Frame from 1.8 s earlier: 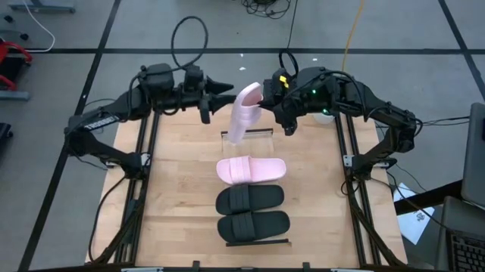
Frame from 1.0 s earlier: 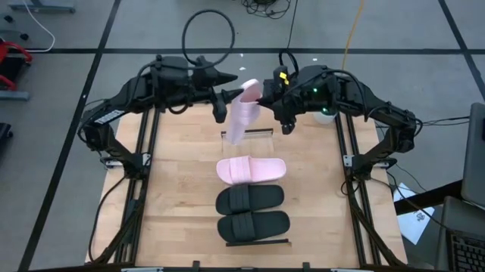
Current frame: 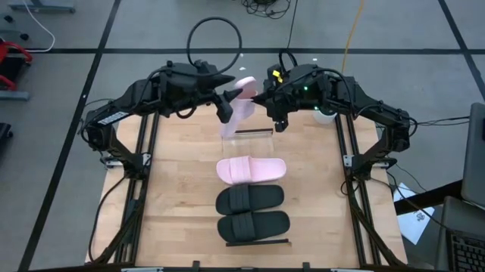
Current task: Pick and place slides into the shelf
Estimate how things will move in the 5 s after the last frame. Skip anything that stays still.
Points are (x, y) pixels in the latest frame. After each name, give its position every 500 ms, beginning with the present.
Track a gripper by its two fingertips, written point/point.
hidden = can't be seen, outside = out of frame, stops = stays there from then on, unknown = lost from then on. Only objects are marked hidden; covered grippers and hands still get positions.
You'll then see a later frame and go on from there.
pink slide sandal: (239, 107) (241, 110) (241, 112) (238, 106) (235, 101) (222, 89) (240, 83) (251, 82) (254, 87) (256, 91) (257, 93)
robot's left gripper: (233, 78)/(241, 89) (232, 78)/(238, 87) (236, 83)/(237, 84) (231, 81)/(231, 81) (224, 74)/(224, 74) (204, 64)/(204, 64) (206, 66)/(206, 66) (227, 64)/(227, 64) (226, 74)/(226, 74) (230, 79)/(230, 79) (233, 81)/(233, 81)
robot's right gripper: (253, 99)/(253, 99) (252, 101)/(252, 101) (252, 103)/(252, 103) (257, 90)/(257, 87) (277, 67)/(280, 59) (291, 84)/(295, 77) (280, 114)/(283, 108) (293, 107)/(295, 102) (307, 110)/(303, 106) (290, 104)/(285, 103) (280, 99)/(276, 99)

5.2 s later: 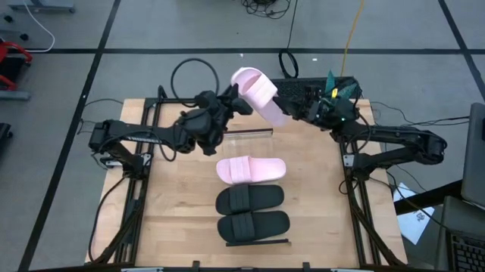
pink slide sandal: (259, 95) (258, 95) (260, 96) (261, 99) (262, 100) (265, 102) (270, 110) (263, 121) (261, 129) (258, 134) (256, 129)
robot's left gripper: (235, 82)/(235, 82) (233, 82)/(234, 82) (236, 83)/(236, 83) (239, 85)/(239, 85) (242, 86)/(242, 86) (241, 86)/(244, 86) (207, 75)/(215, 77) (183, 79)/(191, 81) (183, 84)/(191, 86) (183, 84)/(191, 87) (174, 81)/(182, 83)
robot's right gripper: (278, 97)/(275, 97) (276, 96)/(273, 96) (276, 93)/(274, 93) (274, 93)/(272, 93) (270, 95)/(270, 95) (274, 99)/(274, 99) (282, 105)/(282, 105) (268, 116)/(268, 116) (263, 126)/(263, 126) (255, 130)/(255, 130) (253, 125)/(253, 125)

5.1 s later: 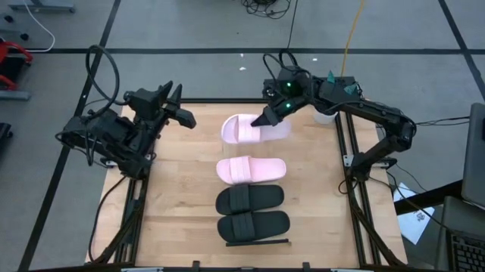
pink slide sandal: (256, 128) (253, 133) (250, 137) (249, 139) stops
robot's right gripper: (252, 125)/(252, 125) (246, 137)/(246, 137) (243, 133)/(243, 133) (242, 136)/(242, 136) (243, 139)/(243, 139) (243, 138)/(243, 138) (242, 141)/(242, 141) (240, 141)/(241, 141) (240, 145)/(243, 143) stops

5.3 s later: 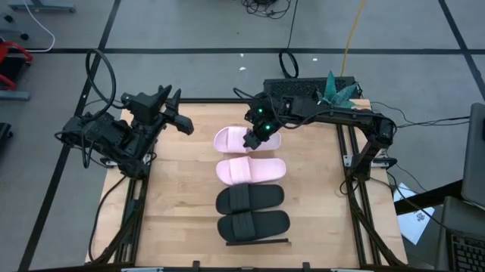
pink slide sandal: (247, 140) (248, 142) (250, 144) (249, 145) (248, 146) (247, 147) stops

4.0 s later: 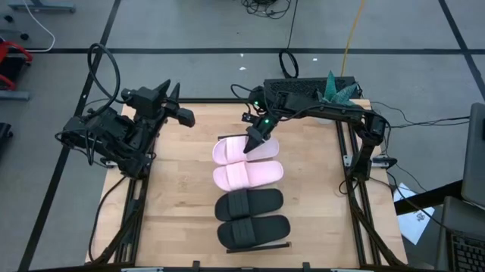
robot's left gripper: (170, 79)/(179, 82) (170, 79)/(179, 82) (170, 79)/(179, 82) (163, 76)/(171, 79) (163, 109)/(169, 114) (195, 164)/(197, 170) (192, 200)/(193, 206) (187, 184)/(188, 188) (182, 158)/(183, 162) (196, 155)/(196, 160) (200, 144)/(201, 148)
robot's right gripper: (244, 153)/(244, 153) (244, 153)/(245, 152) (246, 152)/(248, 152) (257, 142)/(257, 142) (299, 120)/(298, 115) (314, 158)/(312, 153) (313, 185)/(309, 180) (297, 163)/(296, 158) (299, 148)/(297, 144) (303, 151)/(300, 147) (311, 160)/(307, 155)

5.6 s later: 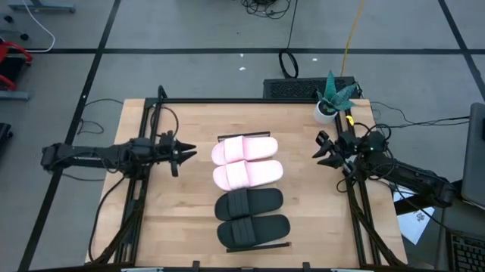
robot's right gripper: (317, 162)/(313, 157) (316, 164)/(312, 159) (315, 170)/(311, 165) (309, 171)/(306, 166) (301, 164)/(300, 159) stops

